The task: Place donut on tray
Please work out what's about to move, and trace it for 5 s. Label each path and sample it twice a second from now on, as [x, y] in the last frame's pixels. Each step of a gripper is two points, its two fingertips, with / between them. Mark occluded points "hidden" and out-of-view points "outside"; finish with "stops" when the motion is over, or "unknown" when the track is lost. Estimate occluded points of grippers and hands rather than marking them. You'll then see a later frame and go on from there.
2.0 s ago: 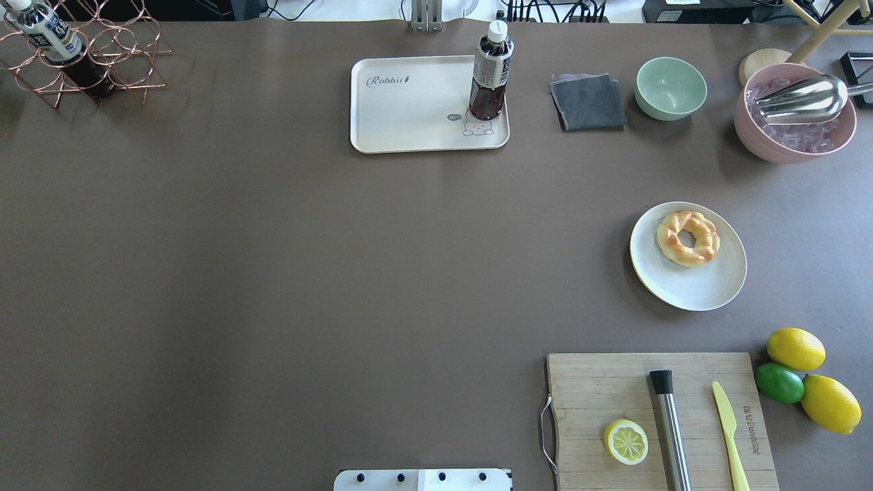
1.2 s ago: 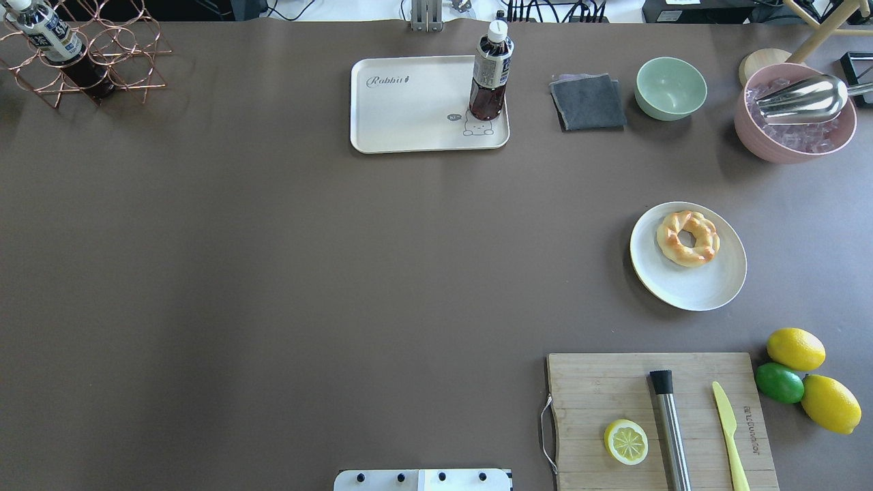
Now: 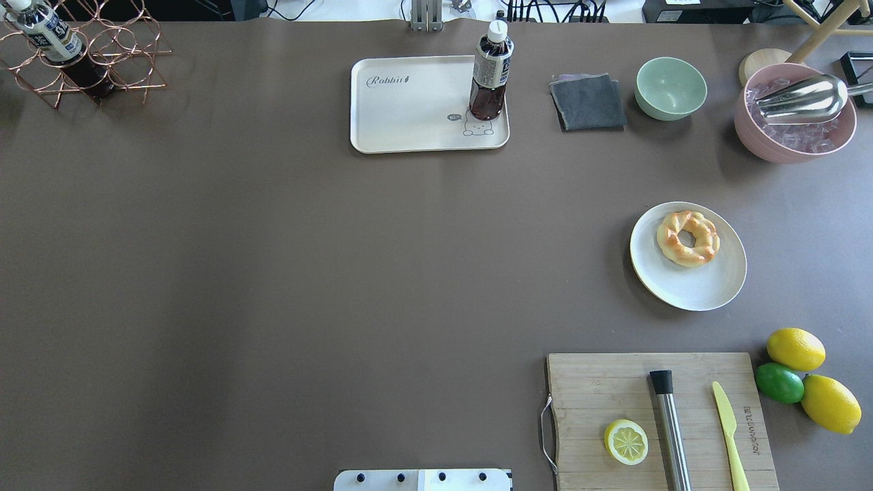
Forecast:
white round plate: [687, 256] [687, 256] [687, 256] [687, 256] [687, 256] [687, 256] [687, 256] [689, 256] [679, 246] [637, 226] [570, 211]
golden twisted donut: [687, 239] [687, 239] [687, 239] [687, 239] [687, 239] [687, 239] [687, 239] [689, 239] [681, 229] [642, 211] [578, 196]
robot's right gripper: outside outside outside outside [848, 251]/outside [758, 248]/[806, 247] [723, 243]/[765, 246] [733, 251]/[752, 252] [734, 247]/[735, 247] [701, 223]/[702, 224] [633, 211]/[634, 211]

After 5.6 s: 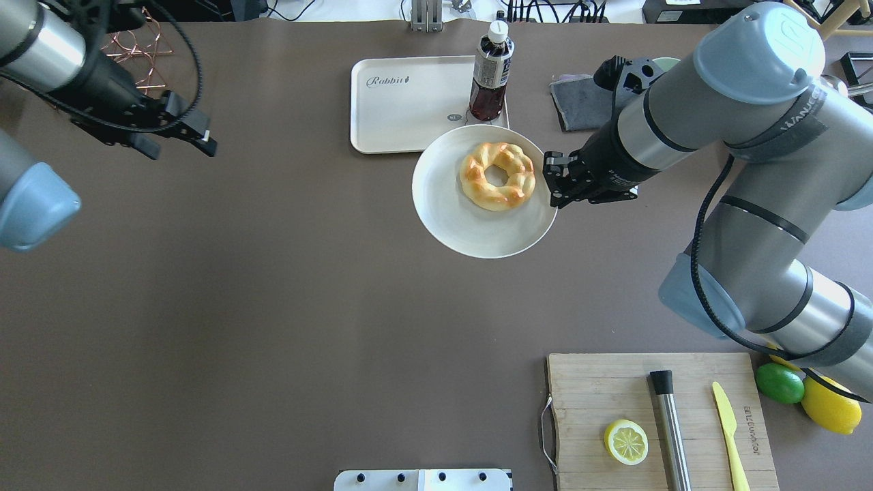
white round plate: [486, 191] [441, 189] [425, 197] [418, 200] [416, 202] [412, 187] [393, 133] [381, 81] [390, 73] [398, 80] [404, 87]
golden twisted donut: [498, 176] [457, 172] [440, 180] [434, 183] [431, 184] [440, 184] [417, 134] [402, 80] [407, 70] [415, 75] [420, 81]
robot's left gripper: [157, 154]/[210, 151] [262, 190]/[318, 181] [299, 199]/[350, 187] [320, 208]/[361, 195] [348, 203]/[351, 202] [347, 196]/[349, 195] [337, 152]/[340, 151] [328, 96]/[330, 95] [347, 96]/[349, 94] [361, 108]/[363, 107] [367, 117]/[371, 114]
robot's right gripper: [554, 201]/[555, 202] [512, 201]/[513, 201] [498, 209]/[500, 210] [492, 212]/[493, 212] [490, 213]/[491, 213] [480, 205]/[507, 213] [477, 187]/[541, 207] [502, 196]/[566, 216] [536, 210]/[599, 229] [598, 208]/[661, 217] [675, 198]/[739, 198]

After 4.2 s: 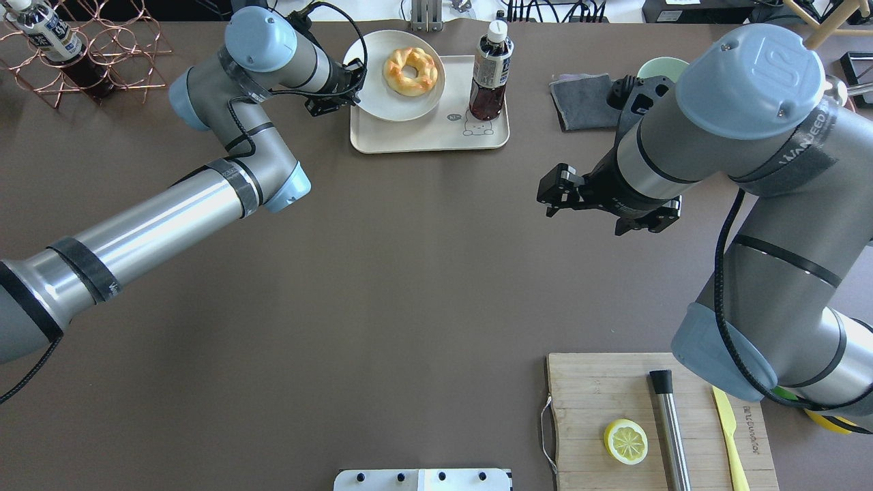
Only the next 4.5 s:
white round plate: [394, 75] [400, 82] [406, 90] stops
golden twisted donut: [411, 71] [416, 77] [422, 83] stops
robot's left gripper: [352, 101]/[354, 99] [364, 111]/[366, 110] [365, 119]/[374, 112] [312, 112]/[349, 89] [141, 104]/[197, 99] outside outside outside outside outside
robot's right gripper: [548, 212]/[611, 229] [623, 205]/[687, 210] [696, 195]/[761, 193] [767, 182]/[830, 173] [842, 161]/outside outside outside outside stops

